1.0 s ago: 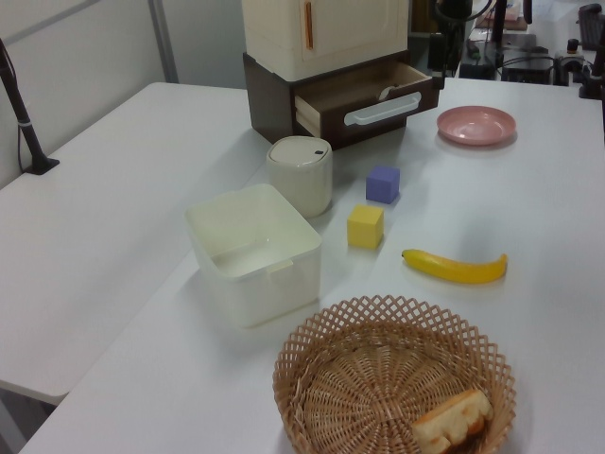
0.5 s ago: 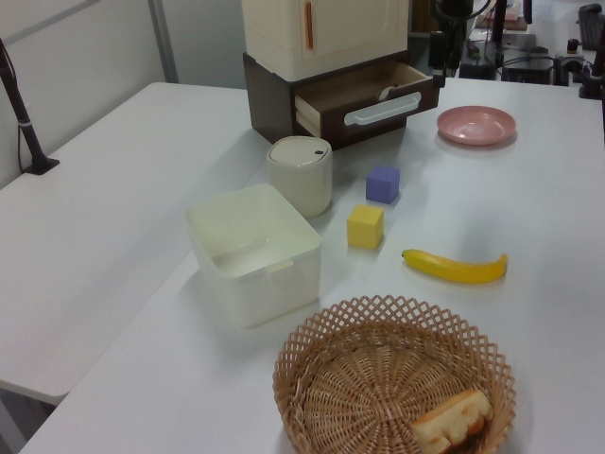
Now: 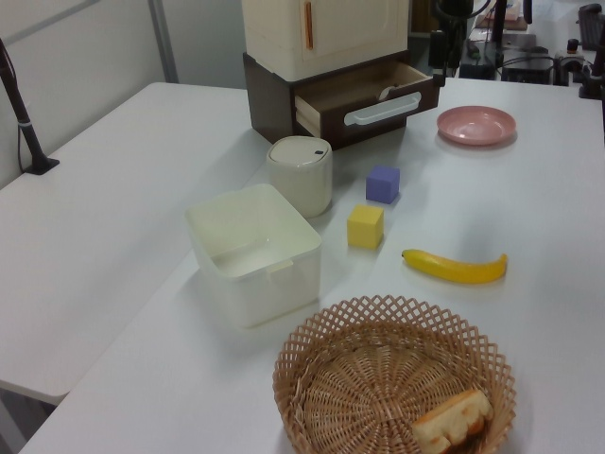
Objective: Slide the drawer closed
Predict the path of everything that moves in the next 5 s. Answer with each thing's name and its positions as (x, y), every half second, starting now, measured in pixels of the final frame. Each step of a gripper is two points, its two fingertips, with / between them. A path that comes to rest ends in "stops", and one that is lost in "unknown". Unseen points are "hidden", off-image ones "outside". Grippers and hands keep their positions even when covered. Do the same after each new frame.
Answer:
brown drawer with white handle: (368, 101) (368, 101) (368, 101) (368, 101) (368, 101) (368, 101) (368, 101) (367, 101) (361, 96) (352, 88) (347, 84)
gripper: (453, 68)/(440, 85) (453, 68)/(440, 85) (447, 82)/(445, 86) (445, 87)/(445, 87) (423, 109)/(423, 110) (403, 152)/(403, 152) (395, 142)/(394, 142) (394, 135)/(394, 135) (383, 126)/(383, 126) (373, 112)/(372, 112) (363, 110)/(363, 110)

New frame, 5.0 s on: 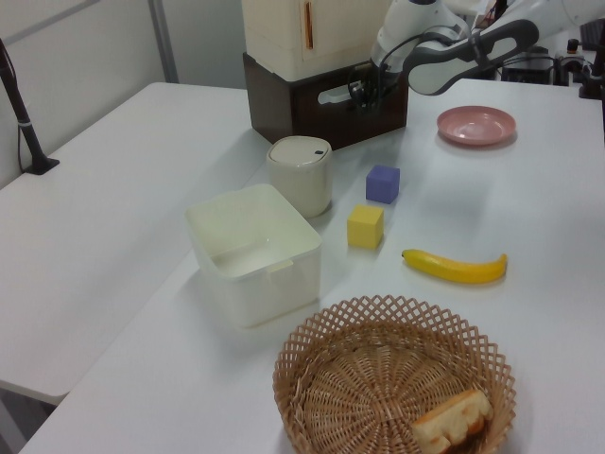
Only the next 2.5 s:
gripper: (364, 110)/(363, 110) (361, 109)/(361, 109) (361, 107)/(360, 107) (373, 106)/(373, 106) (402, 102)/(401, 102) (442, 75)/(436, 84)

